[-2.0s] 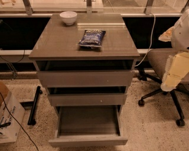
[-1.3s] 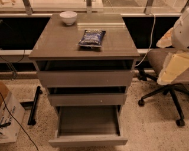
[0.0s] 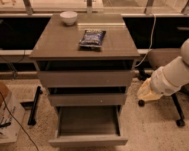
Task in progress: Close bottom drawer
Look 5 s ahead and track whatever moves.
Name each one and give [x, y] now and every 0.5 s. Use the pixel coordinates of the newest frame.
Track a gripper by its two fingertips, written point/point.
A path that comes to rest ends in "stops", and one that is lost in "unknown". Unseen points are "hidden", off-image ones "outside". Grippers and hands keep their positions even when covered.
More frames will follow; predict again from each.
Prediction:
robot gripper with yellow fingers: [137, 95]/[139, 98] [136, 99]/[138, 102] [134, 100]/[135, 104] [129, 106]/[130, 109] [122, 113]/[123, 116] [119, 120]/[120, 123] [118, 123]/[120, 125] [115, 127]/[117, 129] [113, 130]/[114, 132] [112, 135]/[113, 138] [111, 140]/[113, 142]

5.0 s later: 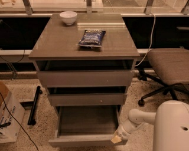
grey wooden drawer: [88, 127] [88, 127] [88, 127] [88, 125] [88, 124] [88, 122] [88, 118] [88, 116] [88, 115] [88, 114] [88, 113]
robot gripper with yellow fingers: [111, 140]/[113, 142] [111, 143]/[113, 145] [112, 143]/[113, 145] [112, 142]/[113, 144] [111, 141]/[113, 144] [107, 136]/[109, 138] [105, 131]/[107, 133] [105, 125]/[106, 127] [105, 124]/[106, 126] [104, 122]/[105, 123] [103, 120]/[105, 122]

